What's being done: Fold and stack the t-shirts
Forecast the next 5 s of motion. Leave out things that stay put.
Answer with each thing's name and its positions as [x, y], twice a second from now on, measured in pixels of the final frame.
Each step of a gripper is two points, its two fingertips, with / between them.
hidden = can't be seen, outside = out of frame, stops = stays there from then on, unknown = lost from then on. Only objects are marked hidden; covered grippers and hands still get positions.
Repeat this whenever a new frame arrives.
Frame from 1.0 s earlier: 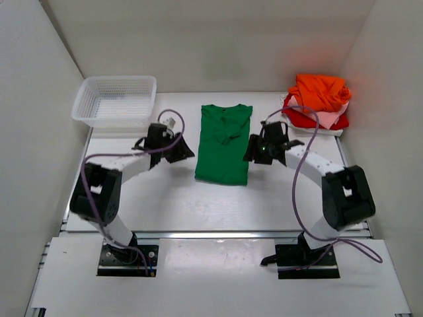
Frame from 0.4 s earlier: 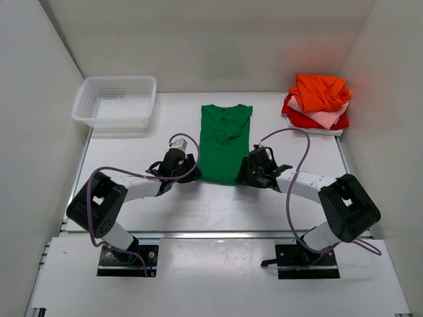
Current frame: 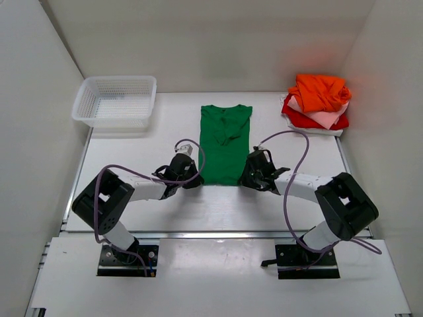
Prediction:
green t-shirt: [224, 145] [221, 168] [220, 159] [220, 151] [220, 149] [221, 149] [244, 140] [298, 105] [308, 95] [313, 91] [318, 87]
robot's left gripper: [202, 180]/[202, 180] [195, 216]/[195, 216] [199, 162]/[199, 162] [189, 129]/[196, 125] [205, 133]/[211, 131] [204, 141]/[209, 139] [191, 142]/[197, 140] [188, 148]/[193, 146] [190, 154]/[195, 152] [195, 161]/[201, 159] [196, 161]/[201, 160]
robot's right gripper: [239, 182]/[241, 183] [238, 219]/[240, 219] [241, 169]/[243, 170] [241, 124]/[254, 128] [235, 148]/[253, 152] [227, 148]/[229, 148] [258, 131]/[261, 131] [310, 91]/[313, 90] [322, 91]/[325, 91] [328, 86]/[332, 86] [337, 80]/[341, 80]

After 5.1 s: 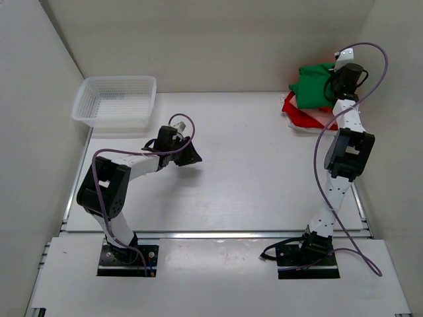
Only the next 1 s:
robot's left gripper: [196, 161]/[201, 160] [191, 162]/[205, 159] [168, 180]/[186, 181]
robot's right gripper: [338, 79]/[341, 79] [331, 84]/[356, 81] [278, 142]/[305, 139]

